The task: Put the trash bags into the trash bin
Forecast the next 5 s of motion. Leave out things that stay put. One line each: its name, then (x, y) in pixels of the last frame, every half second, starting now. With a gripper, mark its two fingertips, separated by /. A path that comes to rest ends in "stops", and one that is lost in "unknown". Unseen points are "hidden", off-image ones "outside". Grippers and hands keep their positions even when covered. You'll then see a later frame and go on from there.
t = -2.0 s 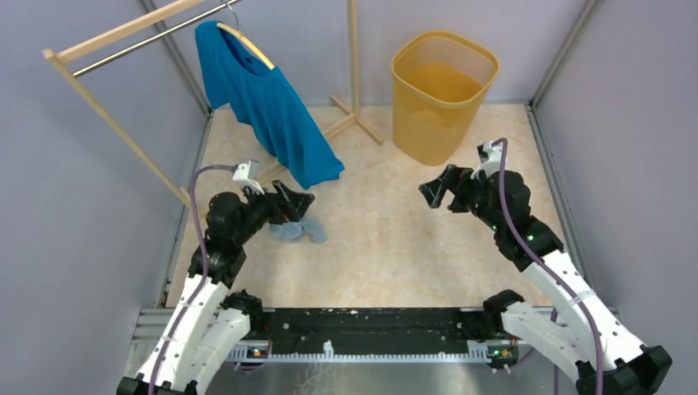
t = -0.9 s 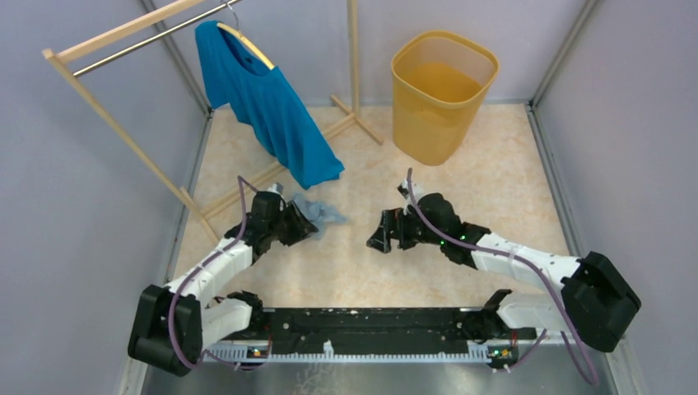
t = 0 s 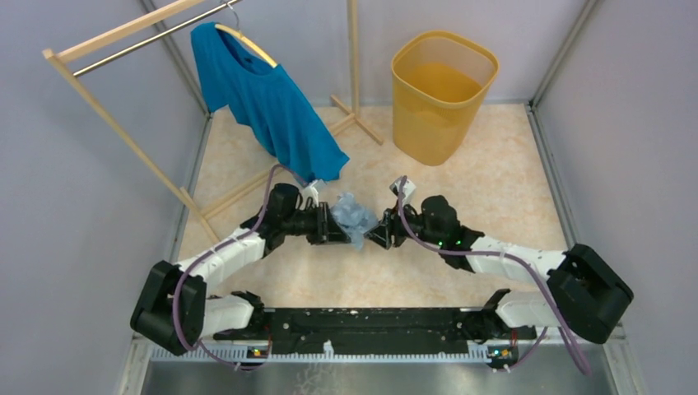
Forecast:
light blue plastic trash bag: (353, 219) (385, 220) (385, 224) (378, 212) (367, 204) (359, 219) (353, 220) (352, 218) (354, 216) (347, 224) (351, 228)
robot's left gripper: (347, 240)/(350, 239) (334, 225)/(352, 226) (360, 248)/(375, 249) (358, 237)/(358, 237) (316, 219)/(316, 219) (321, 209)/(321, 209) (318, 202)/(318, 202) (330, 206)/(330, 206) (328, 197)/(328, 197) (352, 218)/(352, 218) (342, 249)/(342, 249)
robot's right gripper: (364, 234)/(371, 227) (393, 229)/(393, 229) (392, 220)/(392, 220) (393, 223)/(393, 223) (418, 214)/(419, 214) (407, 231)/(427, 225) (377, 248)/(400, 225) (379, 226)/(393, 218) (393, 209)/(403, 205) (408, 206)/(435, 207) (381, 225)/(401, 227)

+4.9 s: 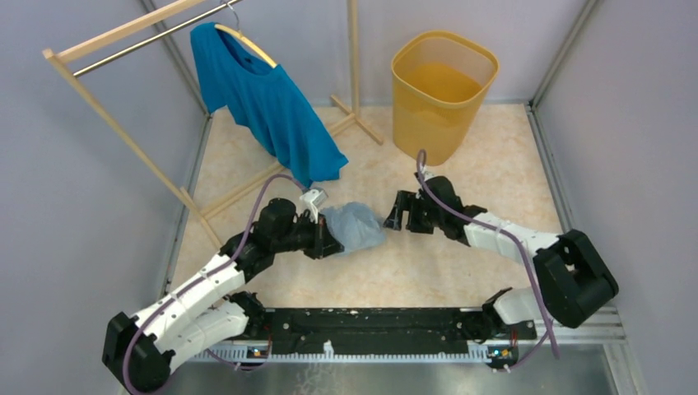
light blue plastic trash bag: (352, 228) (346, 225) (344, 224) (346, 223) (362, 218) (385, 220) (387, 221) (389, 223) stops
robot's left gripper: (344, 248)/(344, 248) (335, 250)/(335, 250) (333, 249)/(333, 249) (333, 249)/(333, 249) (338, 252)/(338, 252) (329, 247)/(350, 251) (324, 232)/(334, 228) (335, 235)/(345, 227) (346, 239)/(355, 230) (357, 231)/(366, 221) (351, 228)/(360, 214)
robot's right gripper: (385, 224)/(405, 226) (367, 221)/(385, 220) (372, 202)/(391, 201) (350, 206)/(363, 204) (389, 178)/(389, 178) (425, 200)/(425, 200) (429, 211)/(430, 211) (431, 209)/(431, 209) (430, 213)/(431, 213) stops

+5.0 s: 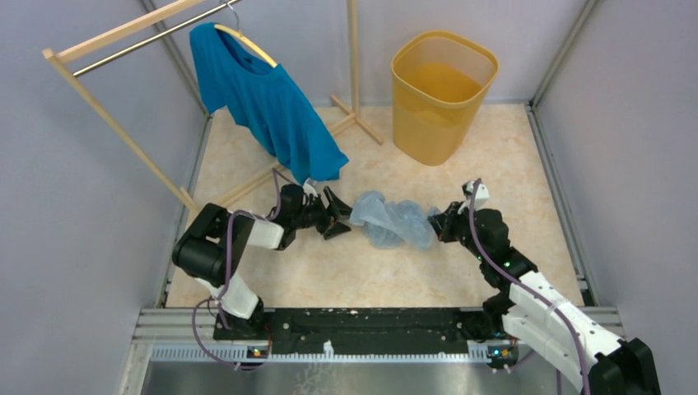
light blue plastic trash bag: (393, 220) (397, 220) (397, 218) (408, 185) (407, 198) (360, 228) (349, 246) (357, 243) (359, 247) stops
robot's left gripper: (351, 227)/(361, 214) (370, 225)/(373, 220) (357, 205)/(357, 205) (331, 153)/(332, 154) (327, 227)/(339, 226) (320, 224)/(339, 223) (308, 216)/(331, 215) (334, 222)/(353, 226) (342, 213)/(363, 226) (363, 216)/(387, 236) (355, 210)/(355, 210)
robot's right gripper: (429, 217)/(430, 217) (429, 217)/(429, 217) (433, 216)/(434, 216) (419, 154)/(419, 154) (409, 237)/(409, 237) (328, 210)/(328, 209) (375, 202)/(376, 202) (388, 196)/(388, 196) (385, 198)/(385, 198) (381, 199)/(381, 199) (380, 207)/(396, 203)

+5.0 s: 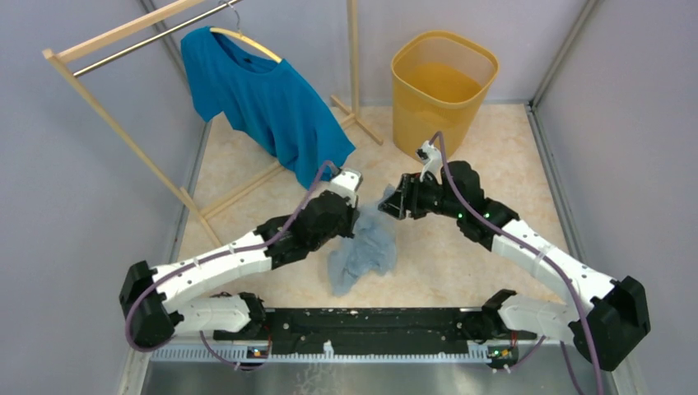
light blue plastic trash bag: (363, 244) (357, 238) (358, 227) (353, 214) (363, 207) (381, 217) (378, 213) (377, 209) (399, 217) stops
robot's left gripper: (356, 212)/(357, 212) (350, 203)/(350, 203) (337, 191)/(337, 191) (339, 185)/(339, 185) (349, 174)/(349, 174) (380, 219)/(380, 219) (393, 242)/(393, 242) (401, 240)/(405, 244) (359, 213)/(384, 225) (351, 213)/(363, 214) (345, 201)/(361, 205)
robot's right gripper: (380, 205)/(393, 202) (375, 242)/(394, 231) (388, 232)/(389, 231) (384, 218)/(398, 216) (383, 193)/(392, 200) (399, 193)/(408, 212) (402, 209)/(416, 226) (407, 222)/(414, 228) (443, 224)/(443, 225) (443, 224)/(443, 224) (439, 218)/(439, 218)

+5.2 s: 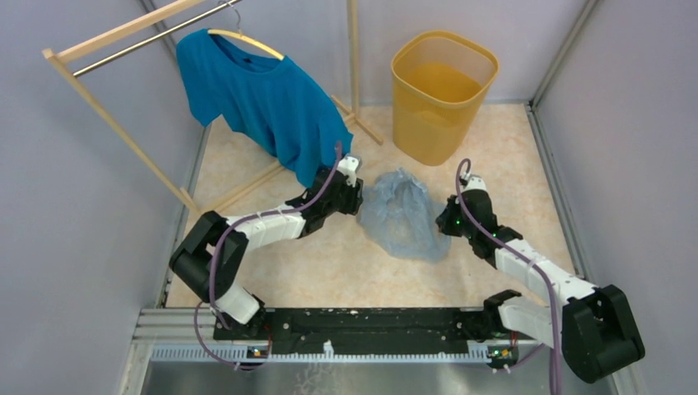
light blue plastic trash bag: (402, 216) (402, 216) (401, 217) (412, 103) (391, 204) (387, 113) (387, 176) (391, 143) (370, 200) (352, 229) (372, 222)
robot's left gripper: (351, 195)/(362, 200) (365, 191)/(373, 196) (350, 203)/(350, 203) (372, 105)/(372, 105) (338, 216)/(338, 216) (310, 128)/(310, 128) (351, 156)/(351, 156) (342, 201)/(342, 201) (301, 125)/(301, 125) (324, 239)/(324, 239) (309, 136)/(309, 136)
robot's right gripper: (438, 219)/(438, 219) (434, 220)/(435, 220) (440, 215)/(440, 215) (450, 109)/(450, 108) (423, 219)/(423, 219) (456, 151)/(456, 151) (428, 146)/(428, 146) (413, 213)/(413, 213) (448, 119)/(448, 118) (409, 253)/(409, 253) (456, 147)/(456, 147)

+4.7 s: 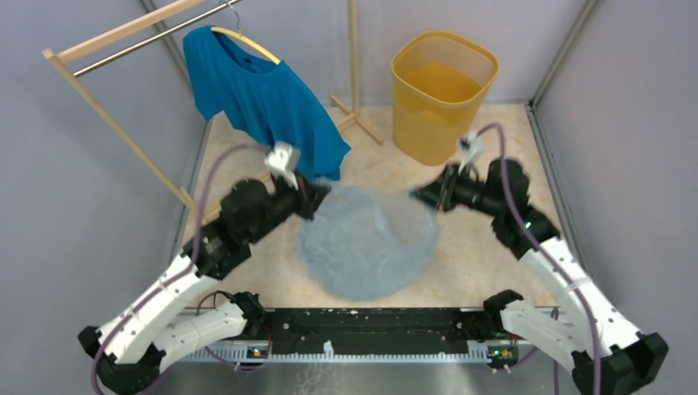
light blue plastic trash bag: (366, 241) (375, 210) (382, 181) (375, 200) (398, 144) (393, 165) (379, 201) (366, 202) (355, 210) (352, 222) (347, 221)
robot's left gripper: (329, 189)/(329, 189) (329, 186)/(329, 186) (346, 123)/(346, 123) (334, 244)/(334, 244) (329, 133)/(329, 133) (329, 252)/(329, 252) (351, 186)/(351, 186) (294, 180)/(294, 180) (298, 185)/(298, 185) (308, 186)/(308, 186) (310, 182)/(310, 182)
robot's right gripper: (410, 193)/(411, 193) (423, 193)/(423, 193) (423, 124)/(424, 124) (414, 227)/(414, 227) (467, 150)/(467, 150) (413, 233)/(413, 233) (395, 187)/(395, 187) (385, 194)/(393, 189) (422, 110)/(454, 105) (408, 95)/(430, 85) (422, 99)/(424, 98)

